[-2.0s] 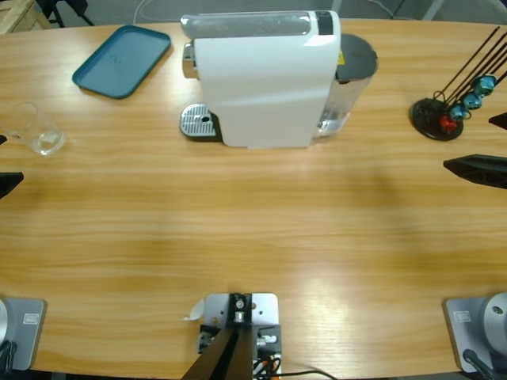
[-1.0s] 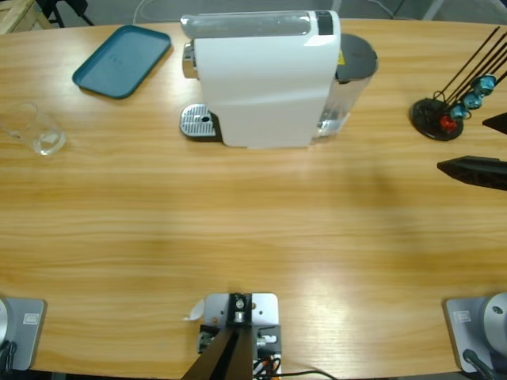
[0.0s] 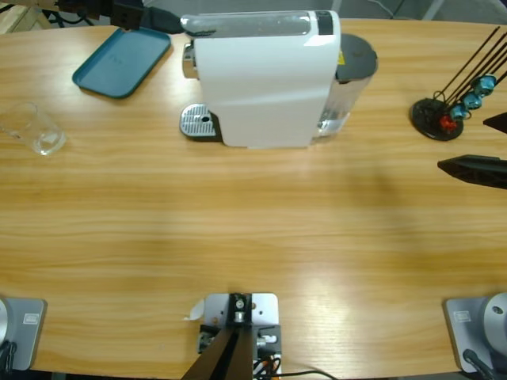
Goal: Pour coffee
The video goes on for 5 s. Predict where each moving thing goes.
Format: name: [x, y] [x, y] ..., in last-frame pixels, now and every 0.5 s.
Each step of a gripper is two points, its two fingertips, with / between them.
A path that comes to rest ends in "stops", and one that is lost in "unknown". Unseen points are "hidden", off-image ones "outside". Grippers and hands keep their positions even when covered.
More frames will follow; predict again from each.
silver coffee machine lever: [246, 25] [246, 24] [274, 16] [305, 6] stops
robot's left gripper: [176, 19]/outside [181, 19]/[181, 19] outside outside [44, 97]/[85, 150] [19, 83]/[69, 128] [25, 80]/[75, 124] [28, 77]/[78, 121] [34, 76]/[84, 120] stops
robot's right gripper: [463, 167]/outside [463, 166]/outside [465, 164]/outside [491, 135]/outside [487, 104]/outside [477, 93]/outside [477, 96]/outside [488, 90]/outside [486, 93]/outside [494, 95]/[496, 95] [495, 93]/[495, 93]

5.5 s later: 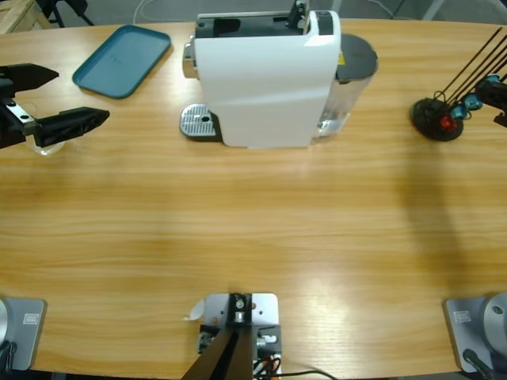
blue coffee capsule: [488, 84] [501, 72] hidden [459, 29] [278, 45] [201, 9] [210, 15] [219, 5] [221, 14] [218, 18] hidden
robot's left gripper: [38, 79]/[86, 121] [39, 78]/[87, 119] [44, 78]/[92, 119] [44, 79]/[92, 120] [33, 84]/[81, 125] [23, 95]/[73, 135] [24, 99]/[73, 136] [25, 100]/[74, 137] [26, 105]/[75, 140] stops
robot's right gripper: [497, 94]/[497, 94] outside outside [466, 51]/[466, 51] [294, 44]/[294, 44] [221, 1]/[221, 1] [220, 1]/[220, 1] outside [233, 11]/[233, 11] [221, 35]/outside [228, 12]/[228, 12]

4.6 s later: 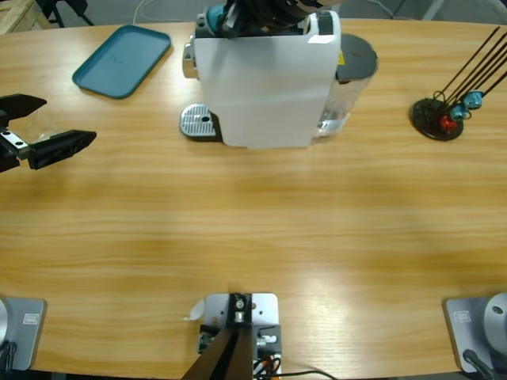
silver coffee machine lever: [305, 6] [305, 6] hidden [303, 6] [285, 8] [245, 13] [244, 20] [245, 26] stops
robot's left gripper: [27, 106]/[75, 142] [27, 106]/[75, 141] [24, 104]/[72, 139] [6, 110]/[55, 147] [4, 115]/[52, 152] outside/[45, 154] outside/[40, 148] outside/[34, 148] outside outside outside/[31, 127]
robot's right gripper: [220, 38]/outside [225, 16]/[225, 16] outside outside outside outside [204, 13]/[204, 13] [183, 29]/[247, 14] [297, 52]/[359, 9] [362, 151]/[410, 106] [347, 158]/[394, 117]

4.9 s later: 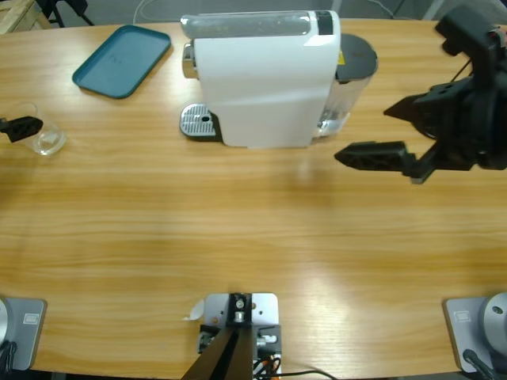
clear glass mug: [33, 129] [33, 129] [33, 129] [34, 129] [40, 127] [51, 121] [90, 89] [147, 91] [179, 106] [189, 102] [189, 104]
robot's left gripper: outside/[31, 127] outside/[21, 122] outside/[37, 115] [1, 132]/[46, 126] [27, 126]/[27, 126] [36, 119]/[36, 119] [73, 83]/[73, 83] [135, 85]/[135, 85] [168, 100]/[168, 100] [181, 92]/[181, 92] [171, 77]/[194, 112]
robot's right gripper: [355, 156]/[403, 112] [325, 162]/[371, 124] [319, 164]/[364, 128] [315, 166]/[360, 131] [315, 167]/[360, 132] [320, 168]/[366, 133] [382, 171]/[428, 129] [458, 203]/[498, 154] [465, 217]/[505, 164] stops

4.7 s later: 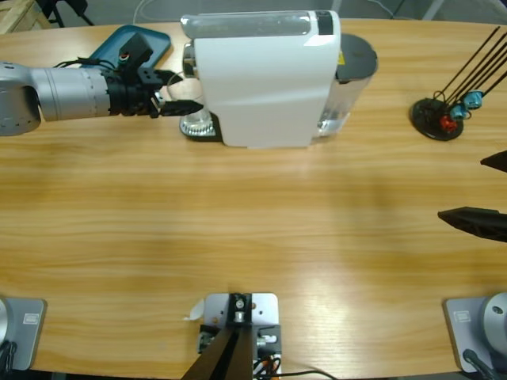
robot's left gripper: [173, 79]/[190, 107] [171, 73]/[195, 108] [146, 76]/[173, 114] [80, 89]/[116, 123] [80, 106]/[113, 141] stops
robot's right gripper: [465, 217]/[505, 164] [464, 218]/[505, 164] [471, 215]/outside outside outside outside outside [334, 2]/outside outside outside outside

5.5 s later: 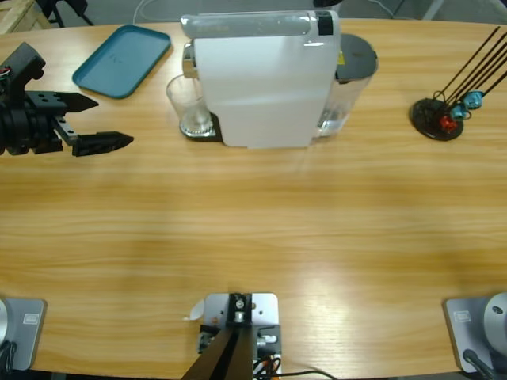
robot's left gripper: [82, 105]/[114, 142] [89, 108]/[118, 146] [91, 118]/[117, 158] [80, 109]/[107, 152] [78, 108]/[106, 152] [78, 108]/[106, 152] [77, 108]/[105, 151] [75, 103]/[104, 145] [75, 100]/[104, 143] [75, 99]/[104, 144] [66, 91]/[96, 142]
robot's right gripper: outside [364, 2]/outside [405, 151]/[443, 108] [418, 166]/[456, 124] [417, 168]/[456, 127] [419, 164]/[460, 124] stops

